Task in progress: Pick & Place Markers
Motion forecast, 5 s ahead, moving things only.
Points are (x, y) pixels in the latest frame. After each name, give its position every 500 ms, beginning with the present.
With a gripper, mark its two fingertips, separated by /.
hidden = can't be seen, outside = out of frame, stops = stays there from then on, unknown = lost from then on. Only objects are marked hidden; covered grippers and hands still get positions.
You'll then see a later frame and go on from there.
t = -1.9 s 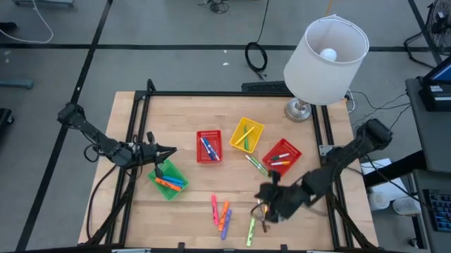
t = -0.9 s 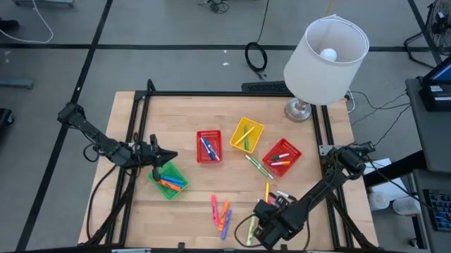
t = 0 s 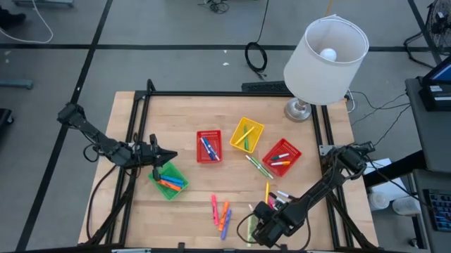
blue and white pen: (259, 219) (256, 216) (253, 212) (249, 209) (227, 174) (209, 146) stops
robot's right gripper: (261, 228)/(266, 223) (266, 226)/(267, 224) (265, 224)/(265, 223) (252, 215)/(252, 215) (220, 165)/(220, 165) (212, 148)/(212, 148) (210, 148)/(213, 145) (217, 163)/(218, 158) (268, 211)/(268, 210) (268, 213)/(268, 213) (263, 213)/(263, 213)

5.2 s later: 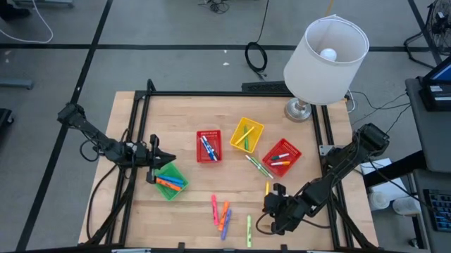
yellow pen: (267, 197) (267, 197) (267, 197) (267, 197) (268, 197) (269, 197) (264, 198) (259, 198) (253, 182) (247, 165) (246, 146)
white marker with green cap: hidden hidden (284, 207) (284, 207) (285, 208) (297, 204) stops
white marker with red cap: hidden hidden (275, 213) (275, 213) (279, 211) (289, 209) stops
white marker with pink cap: hidden hidden hidden (274, 207) (278, 205) (285, 200) stops
robot's right gripper: (263, 213)/(263, 213) (258, 202)/(258, 202) (265, 190)/(265, 190) (268, 191)/(270, 189) (268, 189)/(274, 185) (264, 190)/(269, 185) (259, 191)/(263, 185) (254, 193)/(258, 187) (249, 184)/(252, 177) (248, 159)/(252, 153) (250, 125)/(256, 121)

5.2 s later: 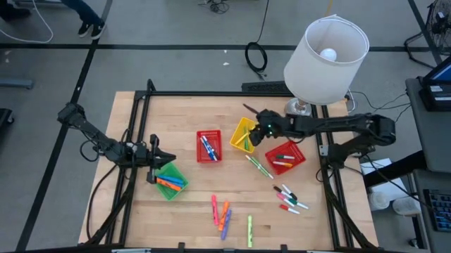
robot's right gripper: (249, 129)/(254, 125) (244, 127)/(247, 124) (250, 135)/(250, 133) (274, 179)/(274, 179) (272, 182)/(272, 182) (278, 180)/(278, 180) (278, 176)/(278, 176) (275, 172)/(275, 172) (275, 170)/(275, 170) (274, 169)/(274, 169) (274, 166)/(274, 166)

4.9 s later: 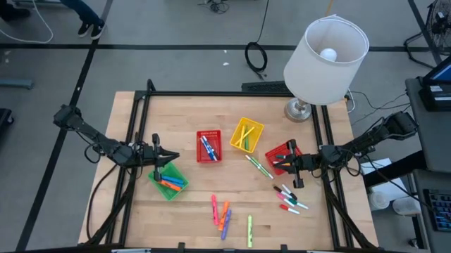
robot's right gripper: (274, 166)/(274, 166) (274, 166)/(274, 166) (273, 162)/(273, 162) (270, 164)/(270, 164) (266, 174)/(266, 174) (291, 207)/(291, 204) (300, 211)/(303, 200) (300, 208)/(303, 201) (303, 206)/(303, 206) (305, 209)/(305, 208) (301, 191)/(301, 190)

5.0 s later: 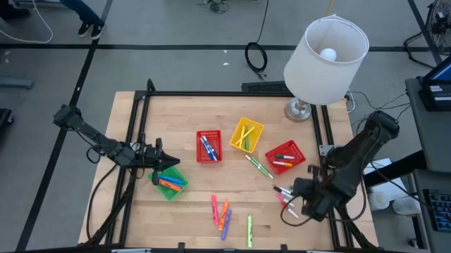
robot's right gripper: (301, 191)/(301, 190) (290, 156)/(290, 154) (289, 158)/(289, 157) (290, 159)/(289, 155) (282, 161)/(281, 157) (302, 199)/(302, 199) (302, 198)/(302, 198) (309, 183)/(309, 183) (299, 177)/(299, 177) (294, 174)/(294, 174) (294, 174)/(294, 174)

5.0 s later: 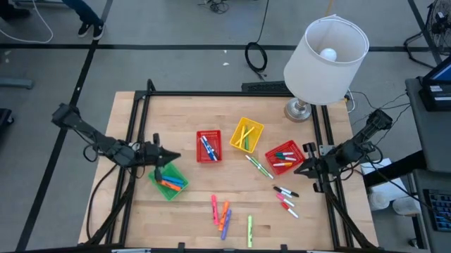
pink highlighter: (215, 210) (215, 210) (215, 210) hidden hidden hidden (202, 201) (170, 183) (163, 172) (167, 176) (167, 177)
robot's left gripper: (181, 155)/(181, 155) (211, 191)/(211, 191) (228, 206)/(222, 212) (218, 205)/(209, 209) (215, 209)/(209, 211) (209, 210)/(207, 211) (205, 200)/(203, 202) (173, 178)/(172, 181) (170, 172)/(170, 175) (167, 176)/(167, 179) (168, 176)/(166, 180)
robot's right gripper: (294, 174)/(294, 174) (301, 168)/(301, 168) (309, 161)/(309, 161) (308, 162)/(308, 162) (307, 163)/(307, 163) (307, 163)/(307, 163) (305, 164)/(305, 164) (304, 165)/(304, 165) stops

